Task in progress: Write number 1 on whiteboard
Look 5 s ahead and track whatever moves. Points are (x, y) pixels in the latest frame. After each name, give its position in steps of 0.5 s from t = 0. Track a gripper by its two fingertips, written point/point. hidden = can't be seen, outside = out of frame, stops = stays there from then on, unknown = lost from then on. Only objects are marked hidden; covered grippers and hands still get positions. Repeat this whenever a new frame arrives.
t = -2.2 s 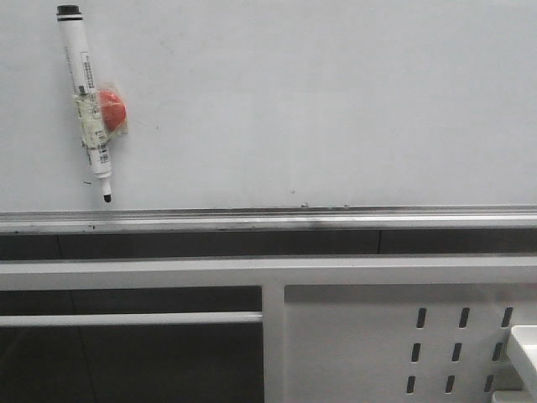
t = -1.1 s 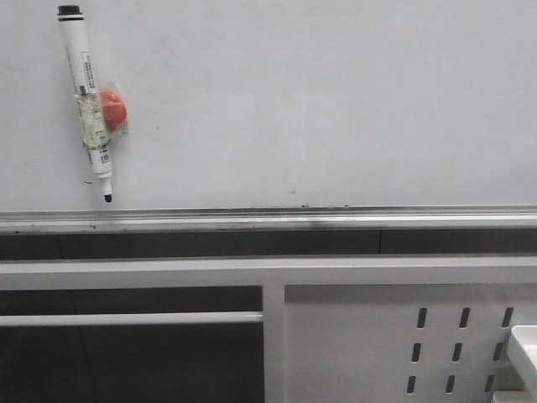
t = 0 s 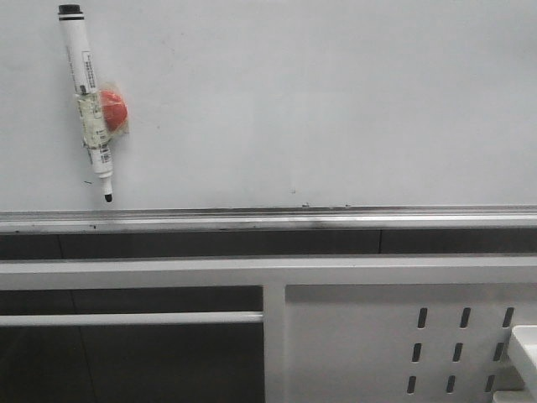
white marker with taped red magnet: (90, 102) (90, 102) (90, 102) (90, 102) (90, 102) (90, 102) (98, 102) (159, 103) (266, 119) (268, 150) (273, 140)
left gripper: outside outside outside outside outside (59, 215)/(111, 225) (95, 157)/(143, 166) (149, 163)/(181, 172) (230, 171)/(259, 198) (213, 177)/(233, 221) (224, 159)/(244, 205)
right gripper: outside outside outside outside outside outside outside outside (483, 77)/(488, 51) (349, 87)/(357, 72) (278, 131)/(286, 119)

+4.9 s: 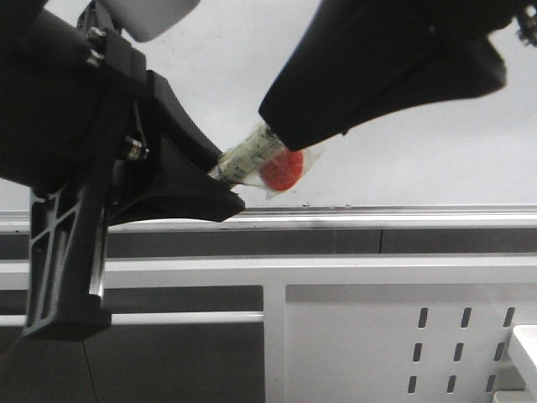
white marker with taped red magnet: (273, 141) (273, 138) (277, 123) (323, 60) (407, 27) (422, 14) hidden hidden hidden (322, 127) (287, 109)
left gripper: (224, 160)/(243, 206) (228, 154)/(248, 207) (244, 134)/(261, 213) outside outside outside outside outside outside outside outside
right gripper: (275, 131)/(284, 119) (285, 129)/(291, 119) (291, 111)/(297, 101) (346, 46)/(350, 36) (446, 22)/(450, 12) (468, 9)/(471, 1) outside outside outside (346, 111)/(352, 101) (306, 90)/(314, 80)

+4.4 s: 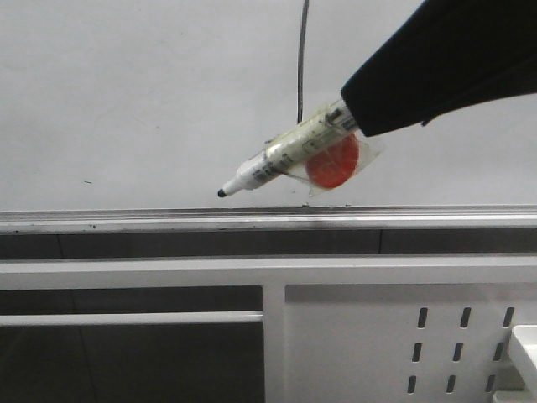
white marker with taped red magnet: (329, 130) (294, 113) (260, 95) (225, 77) (120, 29) hidden (5, 49) (75, 65) (91, 74) (94, 80) (95, 82)
left gripper: outside outside outside (186, 122)/(218, 160) (102, 71)/(138, 86) outside (0, 97)/(25, 101) (64, 116)/(95, 120) (83, 123)/(114, 127) (83, 121)/(130, 131) (47, 105)/(80, 116)
right gripper: (354, 116)/(359, 105) (314, 94)/(322, 85) (275, 72)/(284, 64) (235, 50)/(247, 44) (210, 5)/(231, 0) outside outside outside outside outside outside

